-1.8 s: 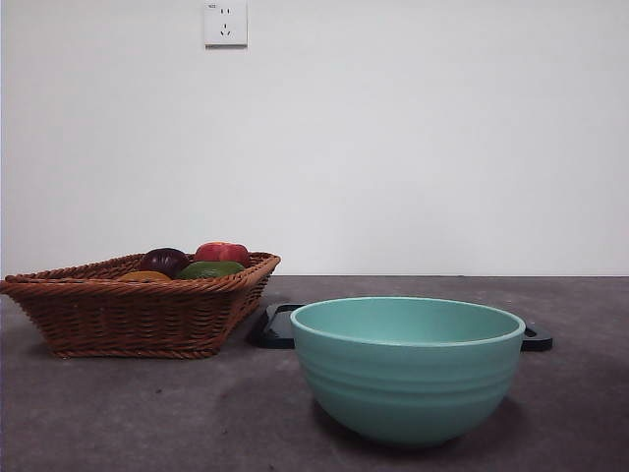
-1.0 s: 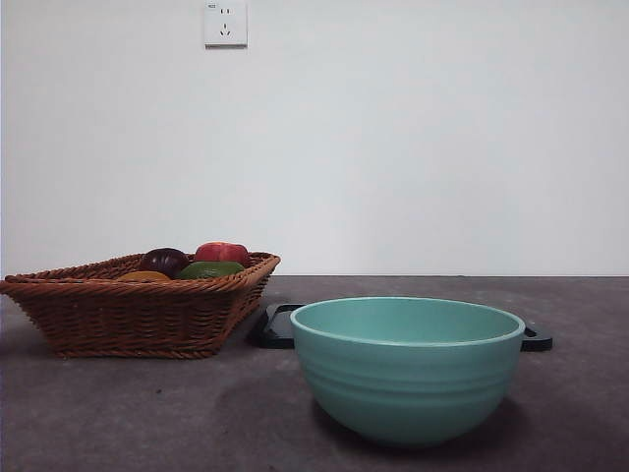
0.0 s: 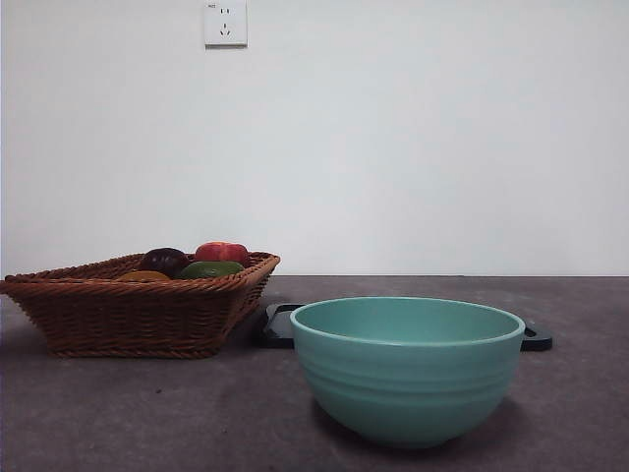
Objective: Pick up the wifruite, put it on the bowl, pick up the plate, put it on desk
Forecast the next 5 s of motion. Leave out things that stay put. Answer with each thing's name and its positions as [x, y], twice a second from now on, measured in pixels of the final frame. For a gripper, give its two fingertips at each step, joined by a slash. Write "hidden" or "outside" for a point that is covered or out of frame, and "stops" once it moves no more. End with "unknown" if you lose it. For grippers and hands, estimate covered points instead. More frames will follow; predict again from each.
orange fruit: [142, 297] [142, 297] [142, 297] [142, 297] [142, 297] [140, 296] [132, 214] [237, 118] [358, 127] [411, 283] [406, 367]
left gripper: outside outside [62, 61]/[135, 5] [39, 133]/[137, 93] [85, 257]/[178, 247] [103, 307]/[173, 305] [102, 222]/[169, 223] [209, 147]/[288, 121] [322, 164]/[419, 131] [363, 301]/[472, 293] [354, 373]/[470, 371]

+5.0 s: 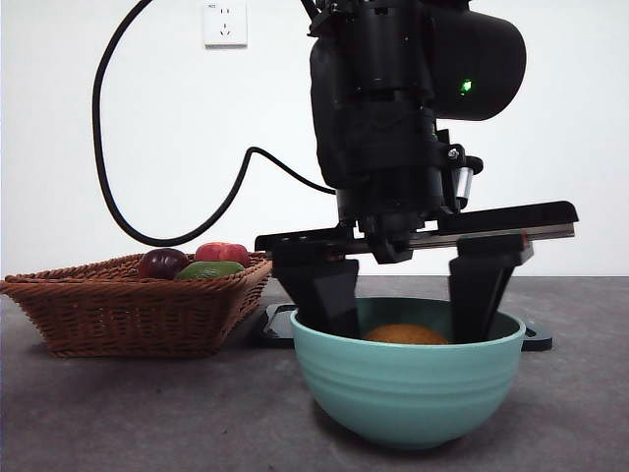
orange fruit: [406, 367] [404, 369] [404, 369] [404, 369] [404, 369] [404, 369] [404, 369] [404, 369] [403, 369] [400, 350] [394, 283]
teal bowl: [408, 368] [408, 368] [408, 368] [408, 368] [408, 368] [408, 368] [408, 368] [408, 368] [408, 368] [405, 349] [396, 282]
left gripper: [354, 378]/[468, 376] [352, 271]/[510, 255] outside outside outside outside outside outside outside outside outside
right gripper: outside outside outside outside outside [613, 19]/[627, 79] [529, 123]/[625, 177] [477, 241]/[593, 270] [458, 331]/[541, 337] [465, 339]/[485, 334] [451, 269]/[464, 266]

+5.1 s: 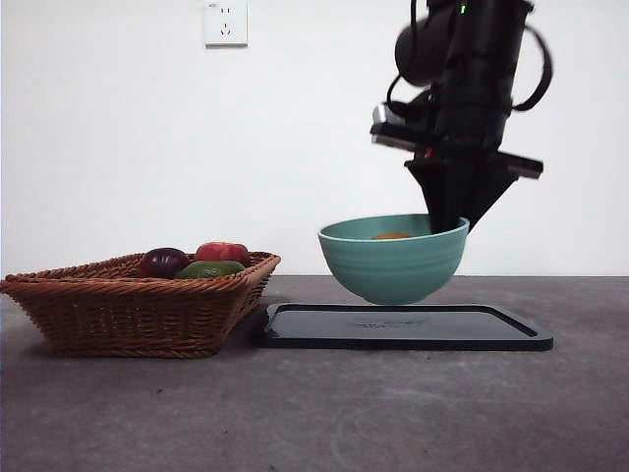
orange fruit: [392, 259] [371, 294] hidden hidden hidden hidden hidden hidden hidden hidden hidden
teal bowl: [394, 258] [371, 293] [372, 298] stops
left gripper: outside outside outside outside outside outside outside outside outside [285, 107]/[398, 64] [321, 198]/[419, 182]
right gripper: [445, 245]/[456, 243] [417, 284]/[427, 282] [394, 266]/[463, 272] outside outside outside outside outside outside outside outside

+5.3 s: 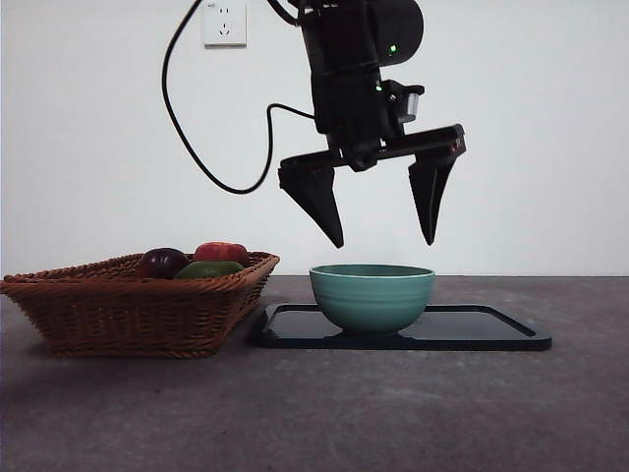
orange fruit: hidden hidden hidden hidden hidden hidden [362, 222] [395, 141] [266, 114] [48, 145] [120, 263]
left gripper: [340, 247]/[430, 245] [348, 293]/[433, 294] [346, 288]/[433, 287] [329, 256]/[415, 251] [326, 270]/[407, 266] [335, 291]/[396, 289] [338, 250]/[389, 248] [369, 146]/[421, 130] [237, 118]/[298, 107] [18, 142]/[89, 149] [96, 264]/[154, 262]

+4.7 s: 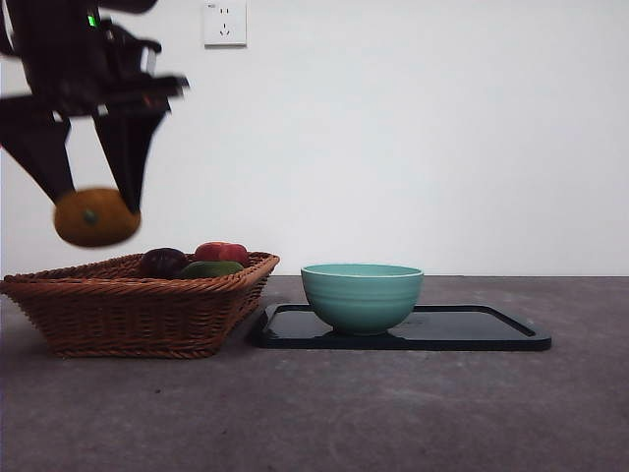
orange fruit: [96, 217] [135, 291] [140, 297] stops
teal bowl: [363, 297] [363, 297] [363, 297] [363, 297] [363, 297] [363, 297] [363, 297] [363, 297] [363, 297] [361, 297] [364, 250]
left gripper: [72, 218]/[135, 214] [110, 290]/[166, 289] [84, 256]/[173, 251] outside outside outside outside outside outside outside outside
right gripper: outside outside outside outside outside outside outside [379, 182]/[481, 222] [372, 263]/[463, 279] [396, 287]/[441, 296] [419, 242]/[428, 245]

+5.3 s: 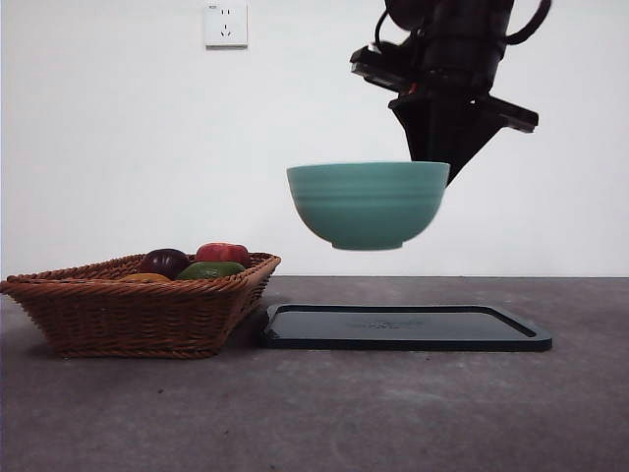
teal bowl: [369, 203] [433, 330] [413, 366] stops
right gripper: [429, 192]/[439, 193] [499, 312]/[514, 303] [476, 330]/[528, 328] [465, 288]/[579, 297] outside outside outside outside outside outside outside

